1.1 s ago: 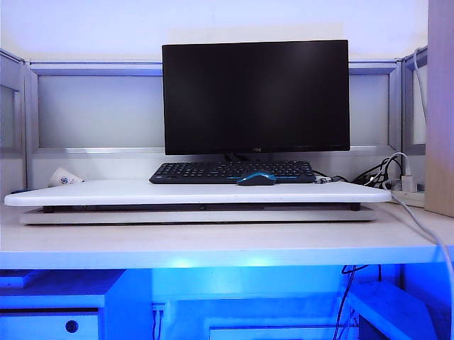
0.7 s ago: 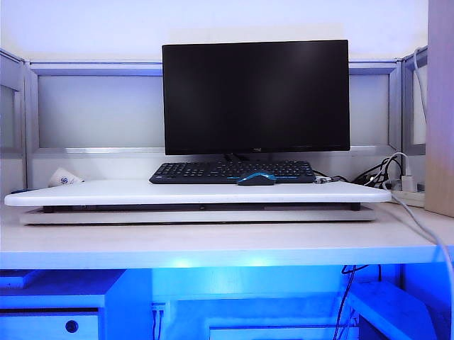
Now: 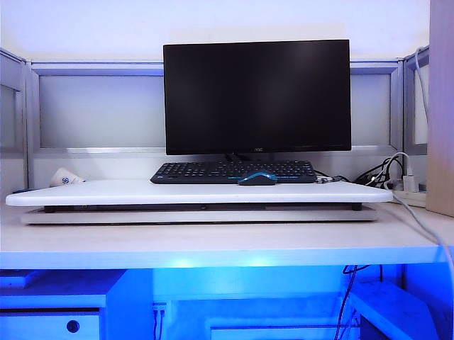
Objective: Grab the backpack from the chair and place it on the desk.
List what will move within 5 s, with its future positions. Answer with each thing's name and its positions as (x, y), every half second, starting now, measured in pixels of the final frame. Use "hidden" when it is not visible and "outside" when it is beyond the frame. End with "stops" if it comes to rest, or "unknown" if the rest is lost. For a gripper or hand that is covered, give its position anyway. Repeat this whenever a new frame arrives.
black backpack: hidden hidden hidden hidden hidden hidden hidden (444, 278) (430, 155) (372, 106) (349, 87)
white cable: (440, 243) (440, 243) (440, 243) (440, 243) (440, 243) (439, 243) (438, 246) (440, 246) (441, 246) (434, 250) (404, 261)

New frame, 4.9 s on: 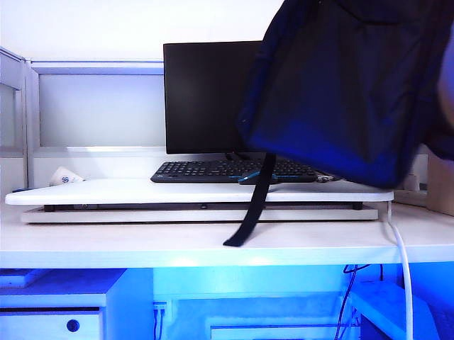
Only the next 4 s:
black backpack: (351, 84) (339, 99) (321, 118) stops

